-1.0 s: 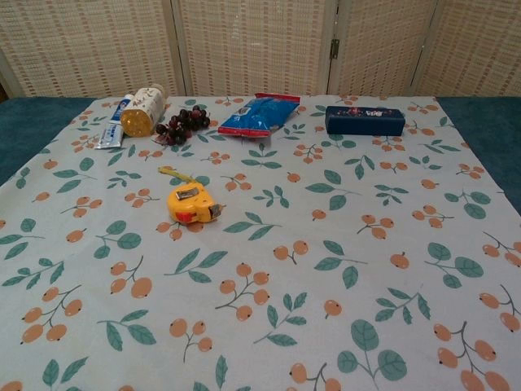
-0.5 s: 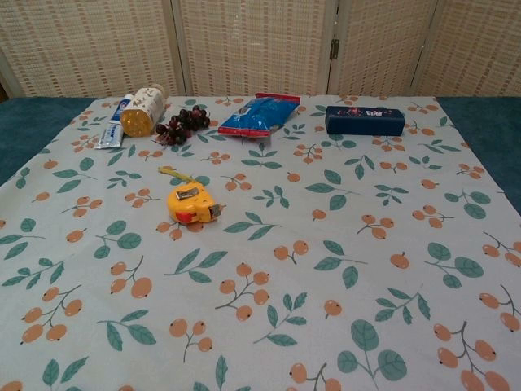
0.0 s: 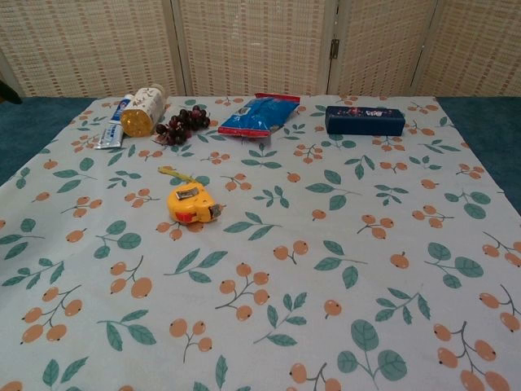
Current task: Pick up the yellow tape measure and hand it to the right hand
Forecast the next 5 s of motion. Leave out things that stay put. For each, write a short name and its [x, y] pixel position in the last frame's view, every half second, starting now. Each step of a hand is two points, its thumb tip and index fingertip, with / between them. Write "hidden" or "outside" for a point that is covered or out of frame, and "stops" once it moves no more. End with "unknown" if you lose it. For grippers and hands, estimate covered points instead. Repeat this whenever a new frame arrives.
yellow tape measure: [192, 203] [192, 203] [192, 203] [188, 206] [181, 211] [181, 211] [185, 207] [191, 205] [192, 204] [192, 204] [193, 200]
left hand: [0, 112]/[20, 103] [115, 149]/[155, 144] [175, 164]/[214, 172] [174, 176]/[201, 187] [159, 196]/[192, 190] [157, 239]/[206, 183] [159, 223]/[198, 170] [161, 223]/[197, 177] [169, 225]/[201, 184] [179, 225]/[207, 188] [181, 221]/[204, 183]

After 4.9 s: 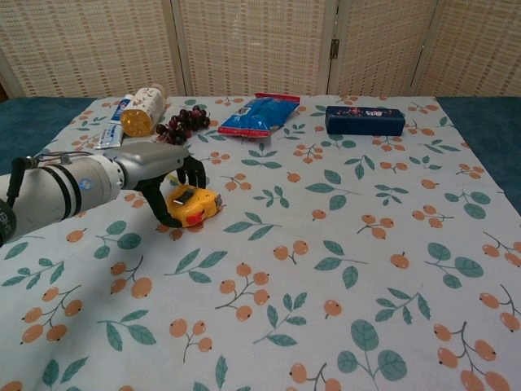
yellow tape measure: [192, 204] [196, 182] [229, 146] [253, 124] [266, 122] [275, 125] [272, 128] [274, 132] [277, 136] [269, 140] [233, 144]
left hand: [180, 225]/[204, 188] [186, 204]/[204, 165] [221, 172]/[237, 124] [244, 152]/[260, 99] [257, 152]/[273, 96] [267, 154]/[283, 99] [265, 156]/[280, 102] [267, 160]/[283, 106] [269, 165]/[286, 110] [262, 169]/[276, 115] [224, 171]/[238, 121]
right hand: outside outside outside [360, 109]/[344, 88] [338, 117]/[323, 93] [316, 127]/[302, 98] [319, 131]/[309, 109] [321, 132]/[320, 115] [320, 131]/[326, 117] [319, 126]/[327, 116] [346, 107]/[354, 96]

